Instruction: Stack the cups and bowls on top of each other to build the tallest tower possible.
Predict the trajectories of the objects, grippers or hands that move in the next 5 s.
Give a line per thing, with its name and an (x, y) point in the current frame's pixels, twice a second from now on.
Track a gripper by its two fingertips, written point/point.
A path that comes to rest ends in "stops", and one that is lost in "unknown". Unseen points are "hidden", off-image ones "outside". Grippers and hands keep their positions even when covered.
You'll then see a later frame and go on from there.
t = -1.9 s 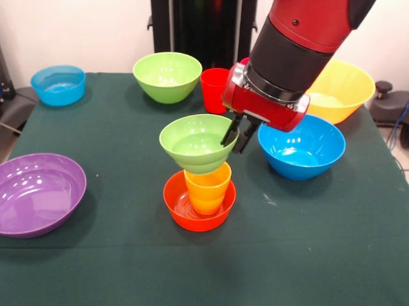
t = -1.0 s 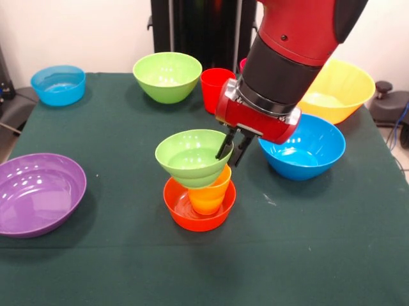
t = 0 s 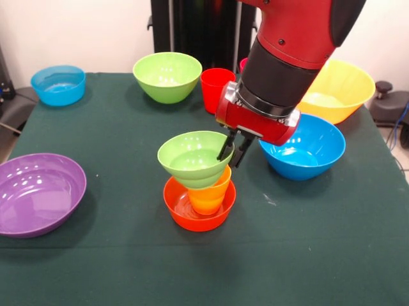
small green ribbed bowl: (196, 159) (196, 157) (196, 154) (197, 152) (205, 152) (209, 147) (212, 142) (208, 142) (203, 153) (199, 158) (193, 156)
gripper: (228, 165)/(228, 165) (229, 165)/(229, 165) (229, 161)/(229, 161) (228, 159)/(228, 159) (234, 159)/(234, 159) (241, 156)/(241, 156) (242, 149)/(242, 149) (240, 145)/(240, 145) (234, 156)/(234, 156) (232, 163)/(232, 163) (220, 164)/(220, 164)

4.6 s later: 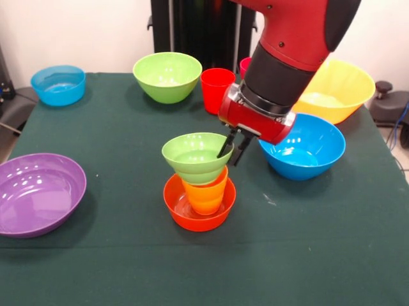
small green ribbed bowl: (198, 158) (191, 155) (186, 152) (187, 152) (198, 149) (200, 156) (201, 160) (199, 161) (196, 159) (187, 155) (179, 153)
orange cup: (205, 185) (199, 183) (196, 182) (196, 182) (201, 182) (203, 186) stops
gripper: (227, 164)/(227, 164) (219, 163)/(219, 163) (213, 161)/(213, 161) (216, 160)/(216, 160) (225, 158)/(225, 158) (231, 164)/(231, 164) (232, 163)/(232, 163) (229, 166)/(229, 166) (228, 164)/(228, 164) (218, 160)/(218, 160) (208, 159)/(208, 159)

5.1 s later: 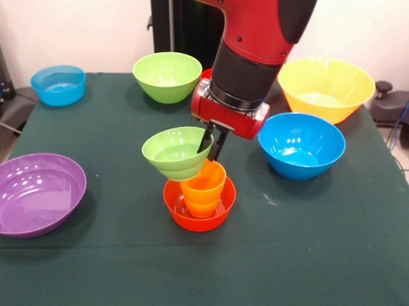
small green ribbed bowl: (178, 153) (179, 152) (184, 151) (191, 150) (196, 151) (201, 151) (204, 151) (206, 152) (209, 164) (215, 172) (220, 169)
orange cup: (203, 189) (202, 188) (202, 189) (205, 190) (211, 190) (213, 191) stops
gripper: (208, 158)/(208, 158) (210, 157)/(210, 157) (216, 156)/(216, 156) (224, 156)/(224, 156) (228, 157)/(228, 157) (231, 157)/(231, 157) (235, 156)/(235, 156) (238, 157)/(238, 157) (242, 172)/(242, 172) (250, 179)/(250, 179) (251, 174)/(251, 174)

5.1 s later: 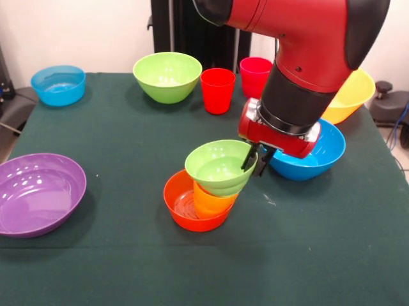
small green ribbed bowl: (221, 168) (215, 164) (210, 162) (207, 161) stops
orange cup: (215, 192) (214, 190) (209, 189) (206, 188) stops
gripper: (252, 175)/(252, 175) (246, 171)/(246, 171) (241, 171)/(241, 171) (239, 171)/(229, 167) (249, 173)/(226, 162) (251, 174)/(227, 163) (253, 179)/(226, 167) (257, 172)/(229, 157) (266, 148)/(237, 131) (299, 141)/(267, 126) (318, 156)/(285, 140)

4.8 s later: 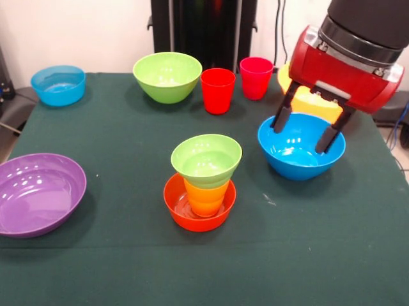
gripper: (314, 148)/(281, 133) (314, 162)/(282, 146) (306, 133)/(275, 118) (322, 45)/(288, 30) (305, 46)/(272, 34) (284, 69)/(254, 57) (276, 74)/(248, 62) (262, 83)/(236, 71) (243, 96)/(219, 84) (241, 98)/(217, 86) (246, 95)/(222, 83)

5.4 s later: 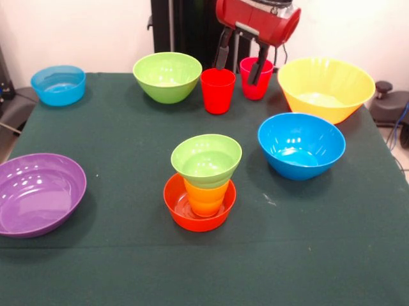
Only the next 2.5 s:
gripper: (247, 84)/(224, 72) (248, 55)/(225, 43) (248, 55)/(227, 44) (243, 74)/(222, 64) (233, 88)/(214, 77) (226, 89)/(208, 78)

